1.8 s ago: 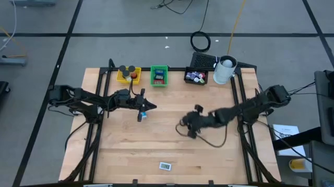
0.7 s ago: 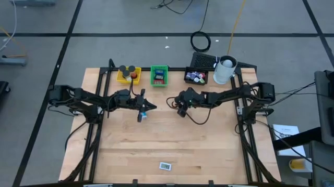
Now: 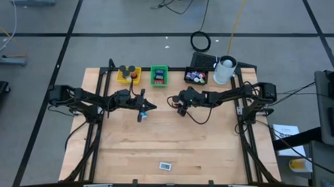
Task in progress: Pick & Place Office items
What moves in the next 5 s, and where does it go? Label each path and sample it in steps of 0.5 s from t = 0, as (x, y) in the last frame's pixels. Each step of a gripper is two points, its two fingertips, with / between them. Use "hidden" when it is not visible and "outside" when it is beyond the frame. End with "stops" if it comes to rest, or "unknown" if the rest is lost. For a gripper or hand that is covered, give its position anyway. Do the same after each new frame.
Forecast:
robot's left gripper: (157, 107)/(157, 108) (157, 107)/(157, 108) (160, 108)/(160, 109) (163, 109)/(163, 110) (171, 108)/(171, 110) (171, 104)/(172, 113) (172, 99)/(174, 109) (174, 99)/(176, 111) (172, 95)/(175, 106) (176, 93)/(178, 104) (177, 94)/(180, 105)
robot's right gripper: (174, 104)/(177, 97) (181, 103)/(185, 95) (188, 107)/(189, 105) (190, 104)/(190, 104) stops

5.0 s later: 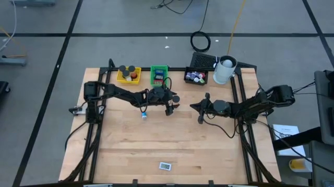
orange bottle with dark cap: (176, 101) (176, 101) (171, 95) (149, 95) (138, 94) (136, 93) (134, 92) hidden hidden hidden hidden
robot's left gripper: (177, 94)/(180, 105) (178, 96)/(180, 102) (174, 90)/(176, 96) (152, 89)/(155, 95) (140, 88)/(144, 93) (135, 87)/(139, 92) (133, 84)/(140, 91) (134, 88)/(139, 95) (135, 86)/(138, 91) (133, 70)/(137, 74) (133, 72)/(137, 75)

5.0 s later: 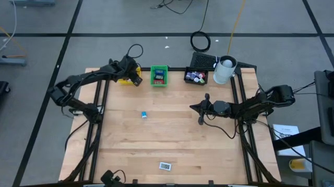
small blue and white bottle: (144, 115) (144, 115) (144, 115) (144, 115) (144, 115) (144, 115) (144, 115) (144, 115) (143, 116) (142, 118) (140, 121)
robot's left gripper: (133, 72)/(137, 75) (133, 72)/(138, 76) (134, 74)/(138, 78) (133, 70)/(139, 76) (136, 70)/(139, 75) (150, 90)/(151, 90) (149, 108)/(149, 109) (145, 110)/(144, 119) (148, 103)/(148, 111) (147, 111)/(147, 112) (140, 116)/(139, 118)

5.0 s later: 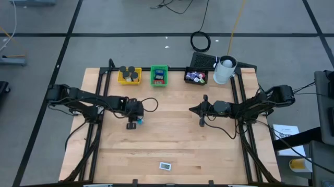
small blue and white bottle: (140, 121) (140, 122) (141, 122) (141, 122) (141, 121) (144, 120) (151, 117) (158, 114) (163, 112) (163, 112) (167, 106)
robot's left gripper: (140, 116)/(139, 118) (136, 118)/(138, 127) (138, 117)/(143, 125) (139, 118)/(143, 125) (139, 119)/(143, 125) (143, 118)/(144, 121) (156, 108)/(157, 112) (162, 109)/(163, 113) (162, 111)/(163, 115) (162, 110)/(164, 115) (160, 107)/(163, 114)
robot's right gripper: (189, 109)/(189, 109) (189, 109)/(189, 109) (189, 109)/(189, 109) (189, 109)/(189, 109) (189, 109)/(189, 109) (189, 109)/(189, 109) (184, 106)/(184, 106) (175, 109)/(178, 105) (164, 113)/(167, 106) (161, 112)/(163, 108) (162, 113)/(163, 110)

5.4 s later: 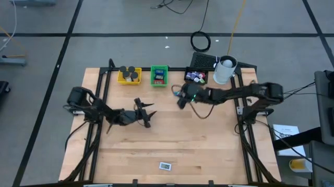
small blue and white bottle: (177, 94) (191, 72) hidden (188, 78) stops
small flat white box: (165, 166) (165, 166) (165, 166) (165, 166) (165, 166) (165, 166) (165, 166) (165, 166) (165, 165) (165, 164) (166, 158)
robot's left gripper: (155, 104)/(157, 111) (154, 105)/(155, 107) (155, 105)/(155, 105) (155, 106)/(155, 106) (155, 109)/(155, 109) (155, 109)/(155, 110) (155, 109)/(155, 109) (154, 107)/(154, 107) (154, 105)/(154, 105) (153, 105)/(153, 105) (153, 111)/(154, 113)
robot's right gripper: (174, 96)/(176, 93) (190, 72)/(193, 70) (187, 71)/(191, 69) (187, 75)/(191, 72) (184, 100)/(184, 99) (184, 111)/(184, 110) (176, 135)/(176, 135) (170, 161)/(172, 156) (169, 171)/(170, 159) (167, 170)/(168, 159) (168, 164)/(168, 159)

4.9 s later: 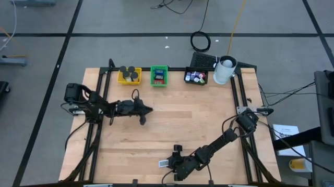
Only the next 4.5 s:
small flat white box: (164, 163) (171, 137) (165, 121) (163, 121) (161, 114) (158, 97) (157, 82) (161, 72) (161, 74) (160, 75)
robot's left gripper: (153, 108)/(153, 109) (155, 115)/(156, 120) (160, 118)/(163, 123) (161, 120)/(162, 124) (162, 121)/(163, 122) (162, 105)/(162, 106) (155, 80)/(156, 80) (160, 70)/(162, 70) (159, 71)/(161, 72) (156, 68)/(161, 71)
robot's right gripper: (168, 165)/(168, 159) (173, 141)/(174, 135) (169, 122)/(171, 117) (165, 122)/(167, 117) (164, 122)/(166, 117) (172, 117)/(177, 109) (187, 102)/(188, 101) (186, 100)/(186, 99) stops

